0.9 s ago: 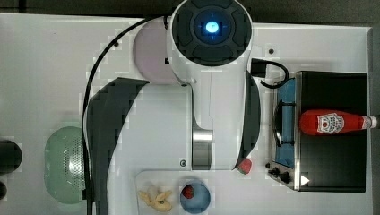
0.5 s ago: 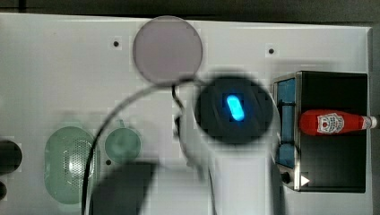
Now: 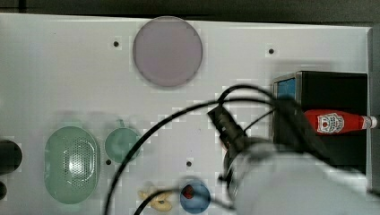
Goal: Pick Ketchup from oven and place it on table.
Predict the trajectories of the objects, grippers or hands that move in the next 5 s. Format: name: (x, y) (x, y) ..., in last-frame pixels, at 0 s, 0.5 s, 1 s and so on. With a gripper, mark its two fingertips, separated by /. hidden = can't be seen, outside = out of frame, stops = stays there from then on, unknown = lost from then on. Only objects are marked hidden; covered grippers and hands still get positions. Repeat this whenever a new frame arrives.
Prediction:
red ketchup bottle: (336, 122) (336, 122) (336, 122) hidden hidden (342, 107) (273, 85) (225, 88) (225, 106) (219, 113) (217, 113)
gripper: (250, 164)/(223, 122) (307, 156)/(297, 119) (346, 146)/(343, 113) (331, 136)/(330, 106) (328, 129)/(328, 107) (336, 129)/(334, 104) (253, 79)/(238, 50) (203, 115)/(189, 98) (215, 130)/(204, 114) (217, 126)/(202, 106) (206, 111)/(187, 86)

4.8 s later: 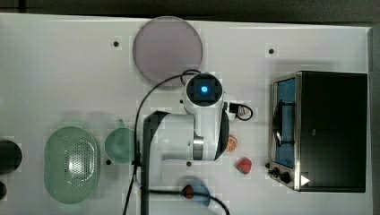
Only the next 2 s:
gripper: (210, 126)/(194, 105) (217, 97)/(194, 67) (215, 115)/(191, 84) (217, 107)/(191, 74) (214, 110)/(189, 77)

